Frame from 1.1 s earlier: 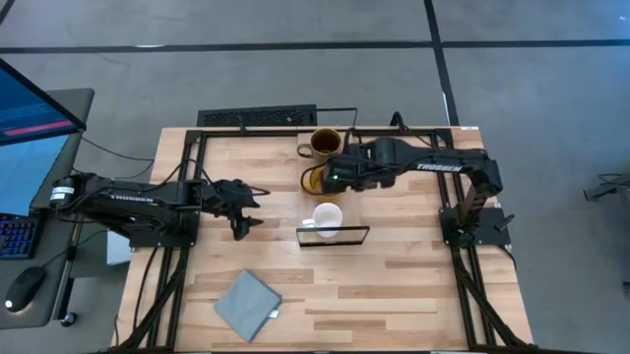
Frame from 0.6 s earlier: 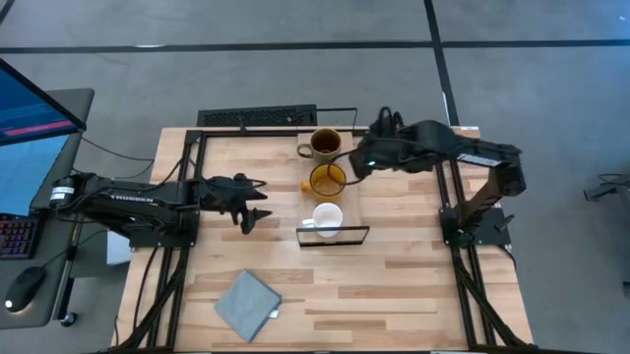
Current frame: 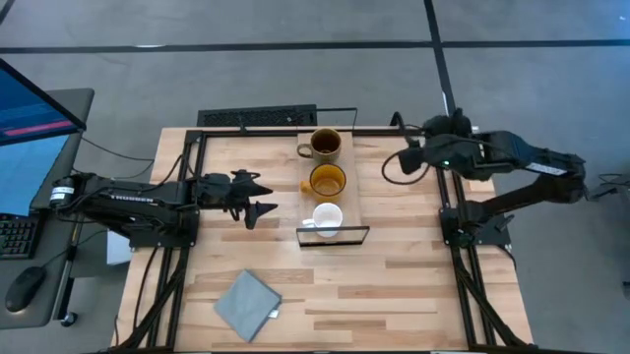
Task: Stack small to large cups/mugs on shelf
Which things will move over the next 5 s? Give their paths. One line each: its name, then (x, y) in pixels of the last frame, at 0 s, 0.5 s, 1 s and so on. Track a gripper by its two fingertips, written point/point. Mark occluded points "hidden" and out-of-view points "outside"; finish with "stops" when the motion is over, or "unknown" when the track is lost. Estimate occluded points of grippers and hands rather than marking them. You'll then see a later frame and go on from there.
robot's left gripper: (274, 191)/(278, 205) (272, 177)/(278, 190) (262, 150)/(271, 163) (251, 133)/(262, 144) (236, 127)/(248, 138) (228, 137)/(238, 146) (228, 148)/(238, 156) (227, 150)/(238, 157) (228, 151)/(239, 159) (221, 148)/(231, 156) (227, 155)/(236, 164)
robot's right gripper: (407, 138)/(422, 129) (400, 156)/(412, 146) (414, 151)/(425, 142) (417, 141)/(429, 135) (418, 140)/(429, 135) (418, 140)/(429, 134) (418, 140)/(429, 135) (416, 142)/(426, 137) (420, 144)/(430, 139) (418, 146)/(427, 141) (416, 149)/(426, 144)

